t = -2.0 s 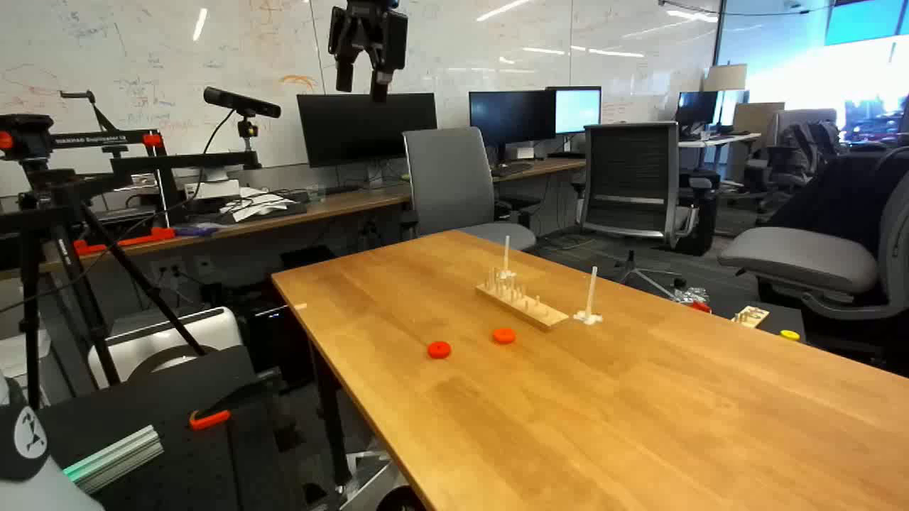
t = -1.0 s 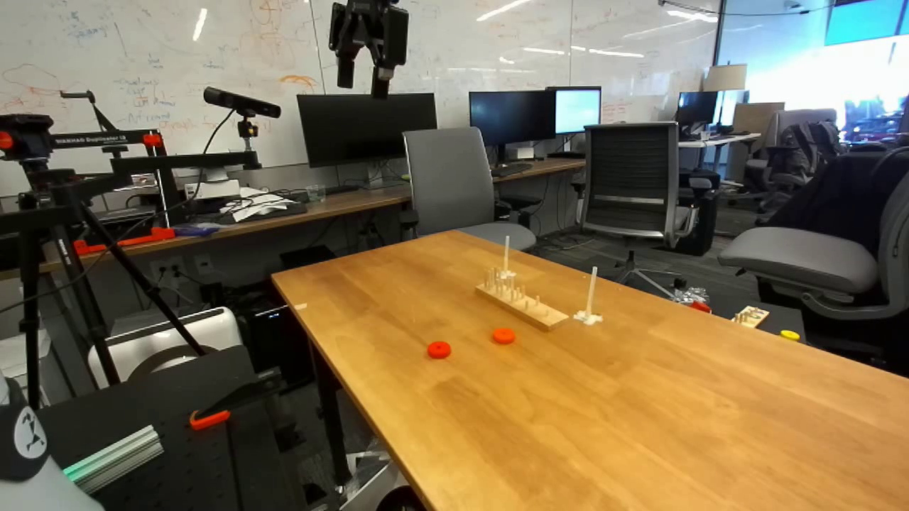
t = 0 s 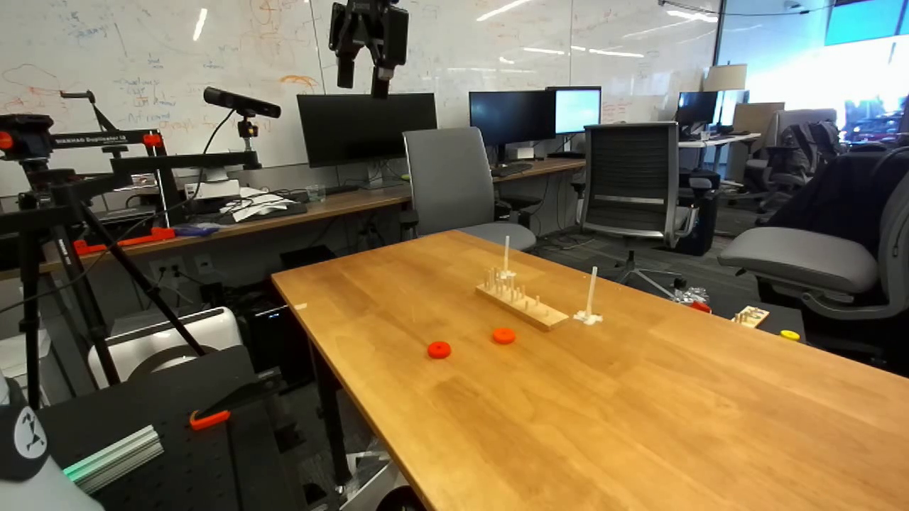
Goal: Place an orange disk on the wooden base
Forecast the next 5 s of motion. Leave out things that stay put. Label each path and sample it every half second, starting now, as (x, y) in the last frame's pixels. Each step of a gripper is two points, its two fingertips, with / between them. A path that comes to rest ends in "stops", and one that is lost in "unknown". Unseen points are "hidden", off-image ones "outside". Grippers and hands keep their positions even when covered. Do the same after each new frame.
gripper: (380, 98)/(347, 88) (380, 98)/(347, 88) (380, 98)/(347, 88) (380, 98)/(347, 88) (383, 104)/(351, 95) (447, 157)/(423, 150) (473, 183)/(453, 178) (462, 203)/(443, 196) (480, 245)/(462, 233) (491, 275)/(474, 259) (491, 282)/(474, 265)

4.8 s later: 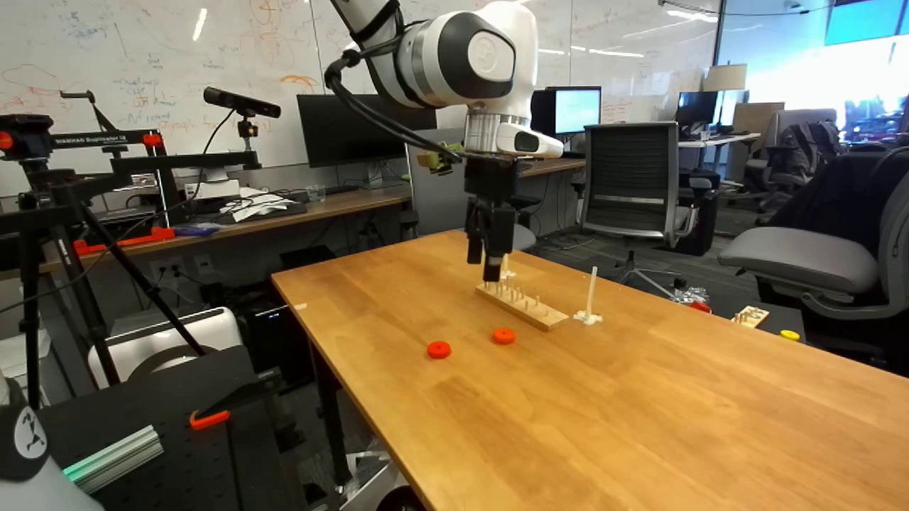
gripper: (492, 281)/(475, 265) (491, 293)/(476, 276) (506, 321)/(492, 301) (505, 338)/(493, 316) (510, 348)/(495, 329) (519, 353)/(496, 339) (528, 340)/(491, 339) (527, 340)/(490, 340) (524, 342)/(480, 344) (532, 343)/(482, 352) (532, 347)/(480, 356)

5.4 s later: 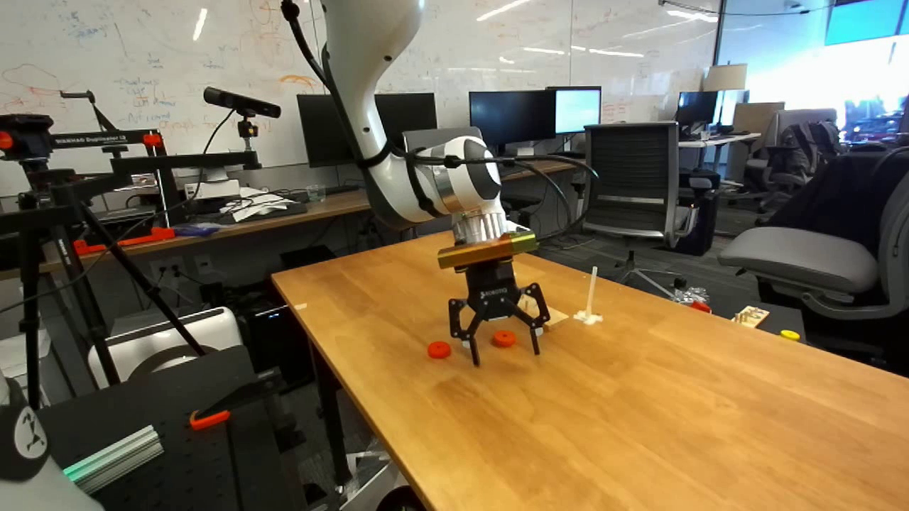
gripper: (535, 353)/(480, 363) (547, 357)/(495, 369) (550, 358)/(500, 369) (548, 359)/(498, 369) (541, 354)/(492, 367) (534, 352)/(487, 365) (518, 344)/(472, 354) (506, 338)/(459, 345) (506, 338)/(462, 344) (499, 339)/(475, 342) (499, 335)/(477, 337)

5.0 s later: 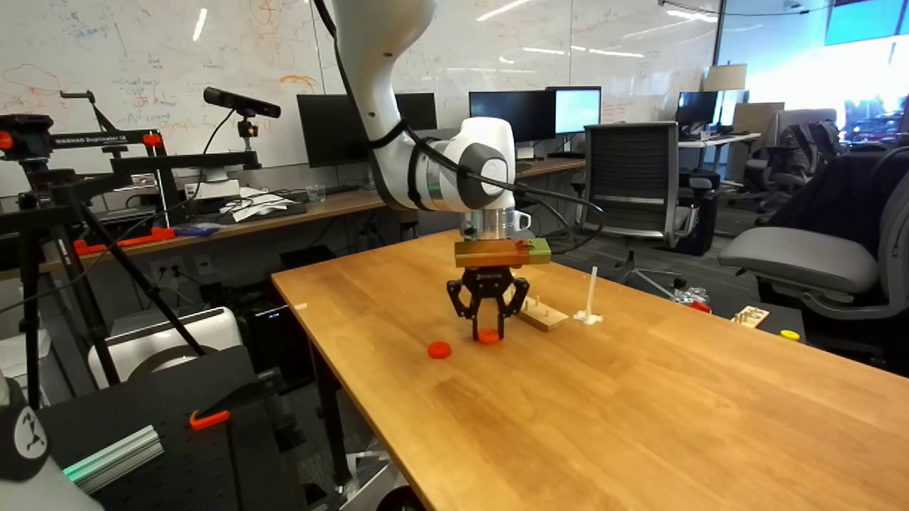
orange disk: (489, 336) (485, 326) (488, 314) (496, 303) (505, 297) (513, 295) (519, 294) (523, 297) stops
gripper: (499, 335)/(477, 337) (494, 328)/(472, 326) (499, 319)/(478, 313) (506, 309)/(486, 302) (516, 304)/(497, 295) (523, 303)/(505, 294) (530, 301)/(512, 291) (534, 303)/(517, 294) stops

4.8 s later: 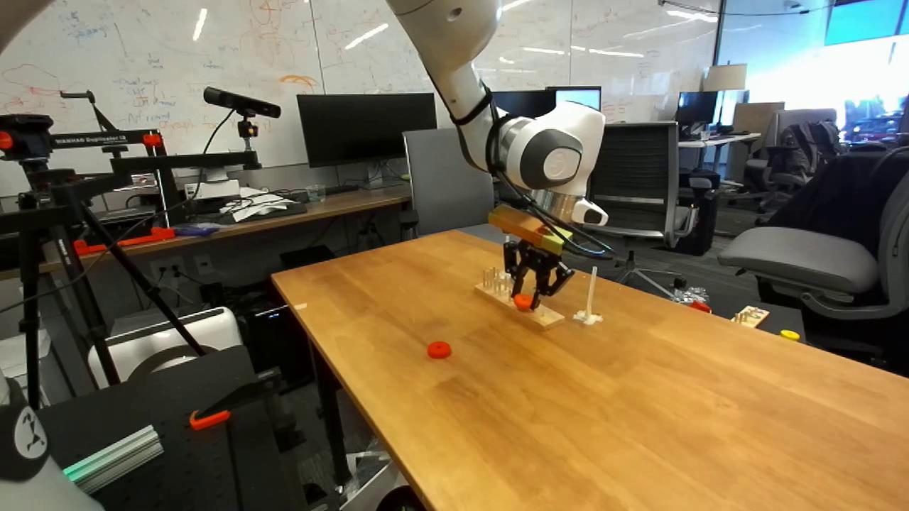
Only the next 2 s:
gripper: (533, 308)/(516, 298) (536, 309)/(515, 298) (534, 316)/(496, 294) (526, 306)/(486, 286) (527, 275)/(484, 259)

